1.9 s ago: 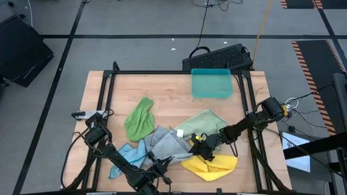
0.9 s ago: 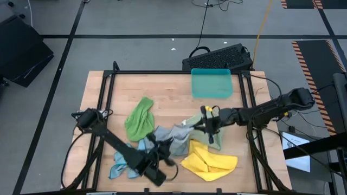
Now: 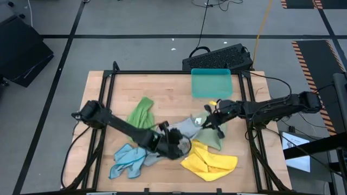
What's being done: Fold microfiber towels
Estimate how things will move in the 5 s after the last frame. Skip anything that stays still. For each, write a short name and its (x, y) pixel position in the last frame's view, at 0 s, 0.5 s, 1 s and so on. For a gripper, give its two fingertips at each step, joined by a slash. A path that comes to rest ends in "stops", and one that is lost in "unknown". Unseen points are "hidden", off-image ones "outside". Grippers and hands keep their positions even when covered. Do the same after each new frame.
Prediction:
robot's left gripper: (182, 136)/(182, 136) (179, 144)/(179, 144) (175, 135)/(175, 136) (171, 127)/(171, 127) (169, 123)/(170, 123) (165, 121)/(167, 122) (164, 118)/(167, 120) (176, 125)/(179, 128) (175, 129)/(177, 132) (177, 131)/(179, 134) (177, 133)/(182, 141)
robot's right gripper: (200, 130)/(200, 129) (195, 139)/(195, 139) (194, 134)/(194, 134) (190, 125)/(190, 125) (190, 121)/(190, 121) (190, 117)/(190, 114) (195, 123)/(194, 118) (190, 130)/(189, 127) (189, 130)/(188, 130) (196, 128)/(196, 126) (201, 127)/(200, 124)

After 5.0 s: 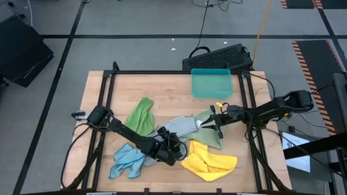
robot's left gripper: (177, 133)/(182, 141) (177, 133)/(183, 142) (177, 129)/(181, 138) (181, 130)/(185, 139) (174, 129)/(179, 138) (169, 132)/(174, 138) (171, 133)/(174, 141) (171, 131)/(173, 137) (170, 128)/(173, 135) (170, 128)/(171, 129) (172, 127)/(173, 127)
robot's right gripper: (201, 127)/(200, 124) (201, 127)/(200, 124) (201, 127)/(200, 125) (201, 128)/(201, 125) (201, 127)/(201, 124) (201, 128)/(201, 125) (202, 128)/(201, 126) (202, 128)/(201, 126) (202, 129)/(202, 127) (201, 129)/(201, 126) (192, 130)/(191, 123)

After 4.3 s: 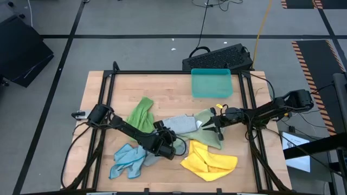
robot's left gripper: (170, 127)/(172, 132) (172, 127)/(172, 128) (173, 127)/(173, 127) (175, 128)/(176, 129) (176, 129)/(176, 130) (175, 130)/(177, 135) (170, 127)/(173, 133) (179, 125)/(184, 133) (180, 123)/(182, 126) (179, 124)/(180, 125) (175, 115)/(175, 116)
robot's right gripper: (202, 129)/(201, 127) (197, 128)/(197, 123) (186, 132)/(185, 124) (182, 133)/(182, 124) (181, 128)/(181, 127) (182, 126)/(182, 125) (186, 124)/(186, 123) (186, 124)/(186, 123) (186, 124)/(186, 123) (191, 133)/(191, 127) (199, 129)/(200, 120)

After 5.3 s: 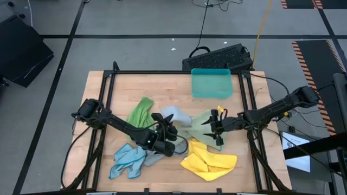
pale gray waffle towel: (176, 117) (179, 123) (185, 129) (192, 137) (192, 142) (193, 139) (193, 136) (185, 125) (178, 115) (179, 114) (180, 120)
robot's left gripper: (173, 114)/(174, 115) (174, 120)/(174, 121) (186, 128)/(186, 128) (191, 136)/(191, 137) (192, 141)/(192, 142) (193, 135)/(192, 135) (192, 133)/(191, 133) (185, 118)/(185, 118) (177, 107)/(177, 108) (177, 109)/(177, 110) (174, 117)/(174, 118)
robot's right gripper: (202, 133)/(201, 124) (200, 129)/(199, 120) (200, 129)/(199, 120) (202, 134)/(197, 121) (201, 139)/(194, 127) (202, 147)/(193, 137) (195, 140)/(194, 139) (198, 126)/(197, 118) (191, 119)/(193, 109) (180, 118)/(183, 108) (182, 117)/(182, 117)

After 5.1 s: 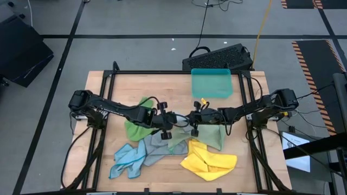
pale gray waffle towel: (179, 121) (180, 122) (178, 114) (177, 106) (181, 120) (182, 121) (182, 120) (183, 118) (181, 115) (189, 123) (189, 122)
robot's left gripper: (173, 120)/(173, 121) (172, 121)/(172, 123) (172, 117)/(172, 118) (170, 106)/(170, 106) (173, 116)/(173, 117) (178, 123)/(178, 123) (180, 127)/(180, 127) (180, 129)/(180, 129) (181, 126)/(181, 127) (181, 126)/(180, 127) (181, 123)/(180, 124)
robot's right gripper: (182, 119)/(182, 118) (182, 120)/(182, 118) (185, 117)/(185, 116) (184, 104)/(184, 103) (185, 119)/(185, 119) (185, 121)/(185, 121) (186, 116)/(185, 112) (187, 112)/(187, 107) (184, 105)/(185, 100) (196, 111)/(198, 105) (195, 129)/(196, 123)

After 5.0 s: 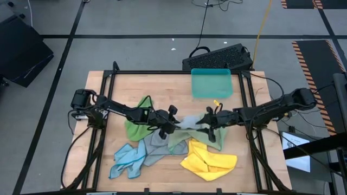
pale gray waffle towel: (189, 122) (186, 120) (183, 116) (183, 115) (190, 113) (196, 95) (198, 79) (199, 76) (199, 77) (197, 78) (196, 76)
robot's left gripper: (181, 123)/(180, 124) (181, 119)/(181, 119) (181, 116)/(181, 117) (182, 111)/(182, 113) (173, 95)/(176, 103) (171, 94)/(174, 99) (171, 87)/(175, 93) (172, 89)/(175, 95) (172, 84)/(176, 90) (174, 83)/(178, 89) (173, 79)/(177, 84)
robot's right gripper: (195, 129)/(196, 123) (186, 125)/(188, 114) (185, 121)/(186, 113) (185, 119)/(185, 118) (195, 114)/(195, 114) (200, 96)/(200, 95) (201, 75)/(201, 75) (200, 75)/(200, 75) (198, 76)/(199, 76) (199, 77)/(200, 76) (197, 74)/(197, 74)

